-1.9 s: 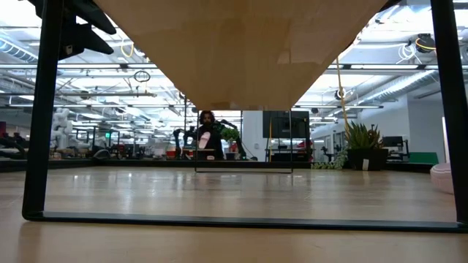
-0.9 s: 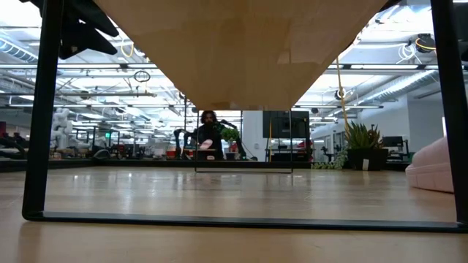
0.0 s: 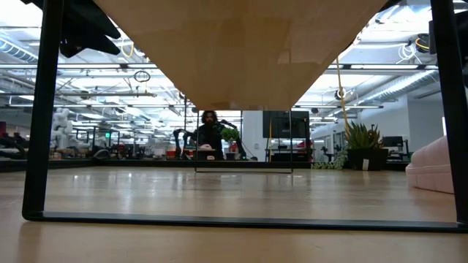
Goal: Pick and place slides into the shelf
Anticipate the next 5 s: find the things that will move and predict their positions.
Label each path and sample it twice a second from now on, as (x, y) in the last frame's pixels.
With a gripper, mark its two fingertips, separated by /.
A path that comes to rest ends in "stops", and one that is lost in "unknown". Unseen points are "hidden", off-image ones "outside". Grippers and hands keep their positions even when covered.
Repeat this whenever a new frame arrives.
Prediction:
pink slide sandal: (448, 165) (448, 165) (446, 154) (440, 145) (434, 109) hidden hidden hidden hidden hidden hidden
robot's left gripper: (117, 52)/(118, 38) (118, 52)/(118, 38) (120, 52)/(120, 39) (119, 52)/(121, 39) (119, 51)/(121, 37) (119, 51)/(121, 37) (119, 52)/(123, 37) (119, 52)/(125, 37) (121, 53)/(127, 38) stops
robot's right gripper: outside/(450, 141) outside/(450, 143) (440, 148)/(438, 146) (439, 155)/(438, 154) (423, 97)/(423, 97) (381, 15)/(381, 15) outside outside outside outside outside

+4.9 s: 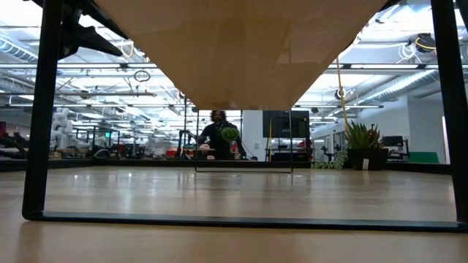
robot's right gripper: outside outside outside (201, 21)/(201, 21) (201, 30)/(201, 30) (202, 44)/(202, 44) (203, 57)/(203, 57) (201, 59)/(201, 59) (203, 61)/(203, 61) stops

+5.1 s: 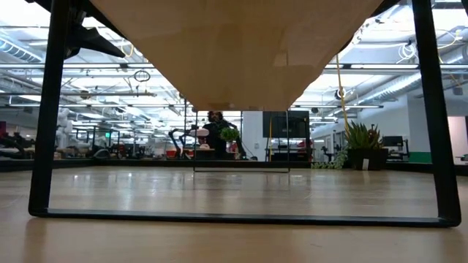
pink slide sandal: (257, 77) (256, 77) (253, 77) (253, 77) (253, 77) (251, 77) (249, 77) (247, 76) stops
robot's right gripper: (206, 61)/(206, 61) (205, 69)/(205, 69) (201, 63)/(201, 63) (204, 68)/(204, 68) (204, 64)/(204, 64) (205, 58)/(205, 57) (202, 51)/(199, 47) (206, 56)/(201, 50) (205, 52)/(200, 46) (206, 40)/(201, 33) (210, 41)/(205, 34)

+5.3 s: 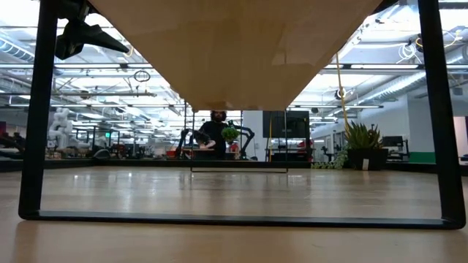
robot's left gripper: (128, 51)/(135, 35) (128, 51)/(135, 35) (127, 51)/(135, 36) (128, 51)/(135, 36) (128, 51)/(136, 36) (130, 59)/(139, 45) (129, 61)/(137, 48) (120, 46)/(127, 32) (120, 48)/(126, 35) stops
robot's right gripper: (210, 39)/(205, 33) (211, 33)/(210, 32) (216, 7)/(216, 6) (220, 1)/(219, 1) outside outside (207, 3)/(207, 3) (200, 24)/(200, 24) (200, 41)/(200, 41) (199, 49)/(199, 49) (198, 67)/(197, 66)

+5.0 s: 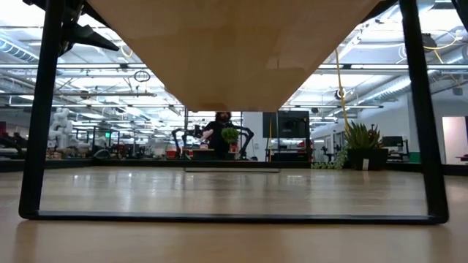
wooden shelf with black metal legs: (232, 96) (233, 97) (241, 99) (246, 99) stops
robot's right gripper: (198, 67)/(197, 66) (201, 66)/(197, 61) (205, 70)/(202, 65) (209, 67)/(205, 62) (208, 64)/(204, 59) (204, 60)/(201, 54) (209, 64)/(205, 60) (212, 66)/(208, 61) (220, 65)/(216, 60) (223, 61)/(219, 57) (229, 56)/(225, 52)

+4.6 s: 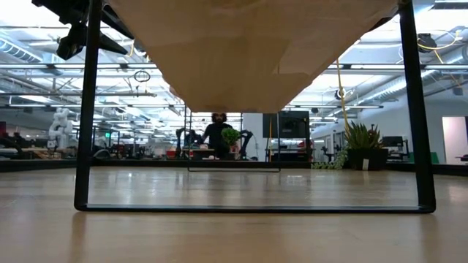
robot's left gripper: (126, 53)/(133, 39) (126, 53)/(133, 40) (126, 52)/(133, 39) (125, 9)/outside outside outside outside outside (72, 2)/outside (61, 17)/outside (75, 28)/(51, 10)
robot's right gripper: (224, 60)/(220, 56) (230, 53)/(226, 49) (240, 26)/(237, 22) outside outside outside (349, 1)/(349, 1) (368, 10)/(368, 10) (350, 52)/(350, 52) (365, 66)/(365, 66) (368, 67)/(368, 67)

